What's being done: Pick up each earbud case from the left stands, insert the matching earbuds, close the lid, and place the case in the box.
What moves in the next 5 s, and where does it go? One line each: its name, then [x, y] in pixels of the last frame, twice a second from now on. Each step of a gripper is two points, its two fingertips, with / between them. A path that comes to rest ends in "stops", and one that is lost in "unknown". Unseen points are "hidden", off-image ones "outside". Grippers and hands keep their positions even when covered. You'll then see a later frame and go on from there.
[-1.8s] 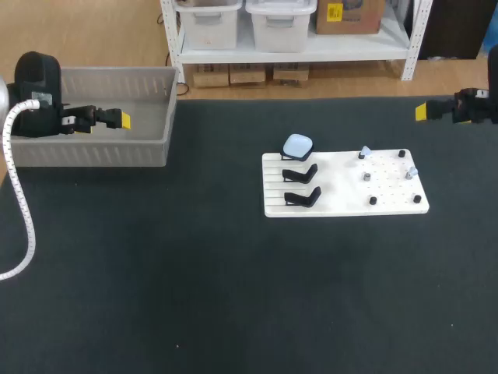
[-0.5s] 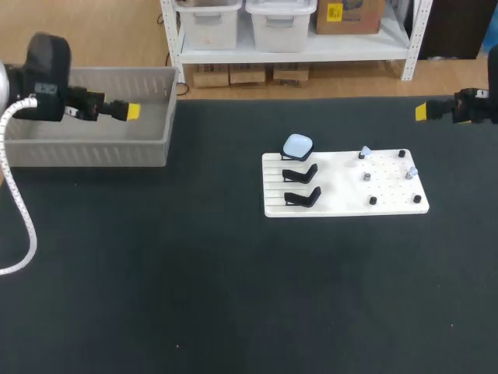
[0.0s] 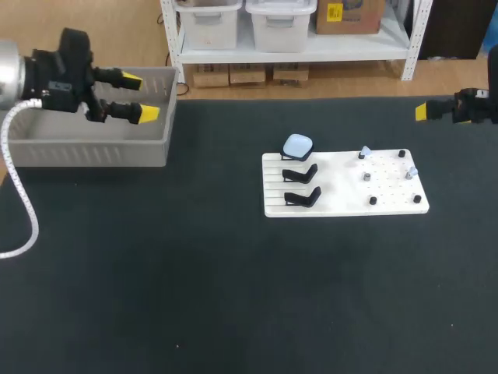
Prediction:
robot's left gripper: [142, 85]/[156, 112] [174, 86]/[176, 116] [175, 88]/[173, 115] [213, 101]/[210, 130] [248, 113]/[243, 141] [270, 124]/[266, 149] [280, 131]/[276, 156] [285, 134]/[284, 154] [287, 138]/[286, 156] [290, 141]/[290, 158] [291, 140]/[291, 156]

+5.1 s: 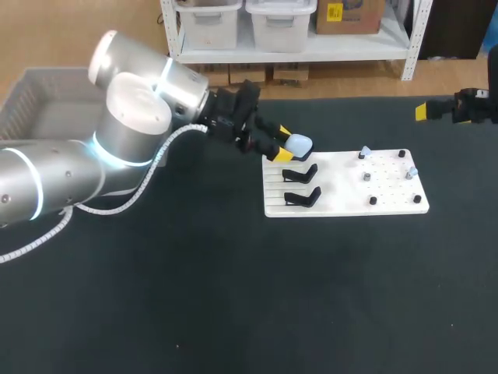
light blue earbud case: [297, 146] [297, 146] [298, 144] [298, 137] [295, 122] [292, 119] [290, 124] stops
robot's left gripper: [292, 140]/[291, 156] [293, 140]/[293, 155] [295, 141]/[295, 153] [297, 141]/[297, 148] [294, 118]/[293, 126] [296, 118]/[295, 127] [290, 123]/[289, 132] stops
robot's right gripper: [418, 116]/[453, 119] [418, 116]/[453, 119] [418, 116]/[453, 119] [418, 116]/[453, 119] [418, 116]/[453, 119] [418, 116]/[453, 119] [418, 116]/[453, 119] [418, 116]/[453, 119] [404, 122]/[437, 120] [361, 135]/[396, 128] [303, 137]/[342, 130]

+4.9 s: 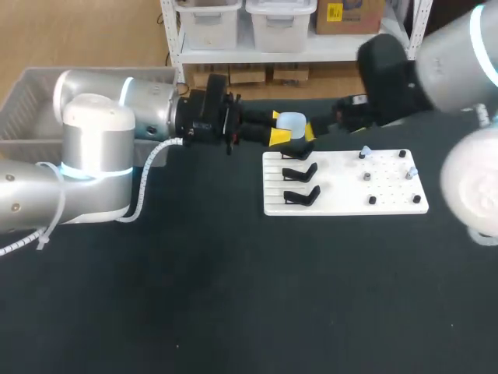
robot's right gripper: [310, 136]/[348, 129] [293, 141]/[332, 135] [294, 137]/[334, 132] [296, 133]/[335, 129] [297, 131]/[336, 127] [297, 120]/[338, 117] [312, 103]/[354, 94] [366, 137]/[413, 121] [391, 169]/[436, 153] [392, 177]/[429, 156] [402, 176]/[425, 162]

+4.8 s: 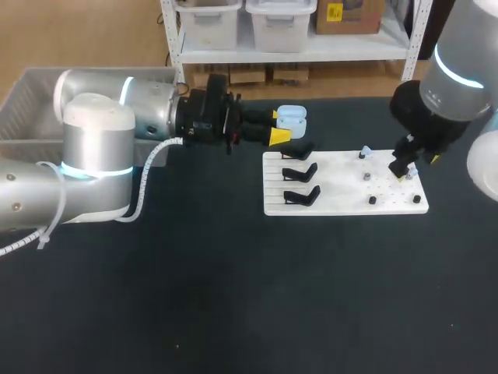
light blue earbud: [412, 172] [412, 172] [412, 172] [412, 172] [412, 172] [413, 172] [414, 169] [407, 159] [394, 151] [380, 148] [362, 129]
robot's right gripper: [399, 177]/[426, 161] [407, 174]/[423, 164] [406, 176]/[421, 167] [407, 177]/[421, 168] [409, 175]/[420, 168] [409, 175]/[420, 169] [409, 174]/[416, 170] [406, 163]/[414, 159] [372, 148]/[383, 146] [372, 149]/[383, 148] [355, 127]/[366, 128]

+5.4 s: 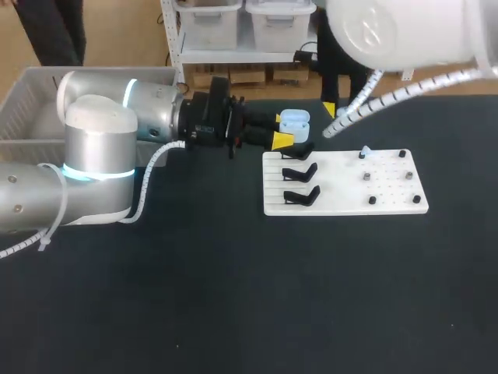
light blue earbud: [342, 113] hidden hidden hidden [305, 117] [302, 119] [301, 121] [301, 123] [302, 127] stops
robot's right gripper: [339, 115]/[349, 117] [325, 117]/[335, 119] [325, 118]/[336, 120] [310, 116]/[319, 119] [305, 119]/[313, 123] [301, 119]/[309, 123] [302, 121]/[309, 125] [300, 124]/[308, 128] [295, 110]/[316, 120] [342, 94]/[374, 105] [373, 117]/[397, 127]

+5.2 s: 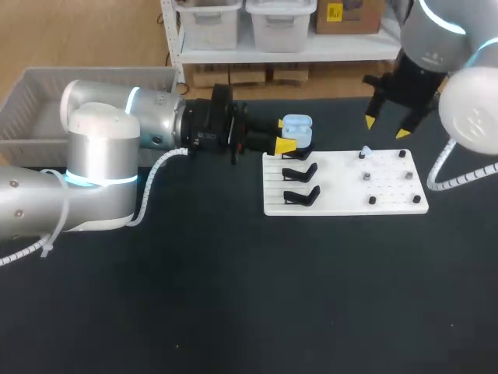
light blue earbud: [366, 151] [366, 151] [366, 151] [366, 151] [366, 151] [366, 151] [366, 151] [365, 128] [355, 105] [335, 99] [316, 102]
robot's right gripper: [373, 126]/[396, 135] [365, 141]/[387, 147] [363, 146]/[383, 151] [359, 151]/[376, 156] [360, 151]/[375, 156] [359, 153]/[372, 156] [362, 152]/[370, 155] [364, 131]/[372, 133] [354, 103]/[364, 105] [319, 98]/[330, 99] [311, 98]/[322, 99]

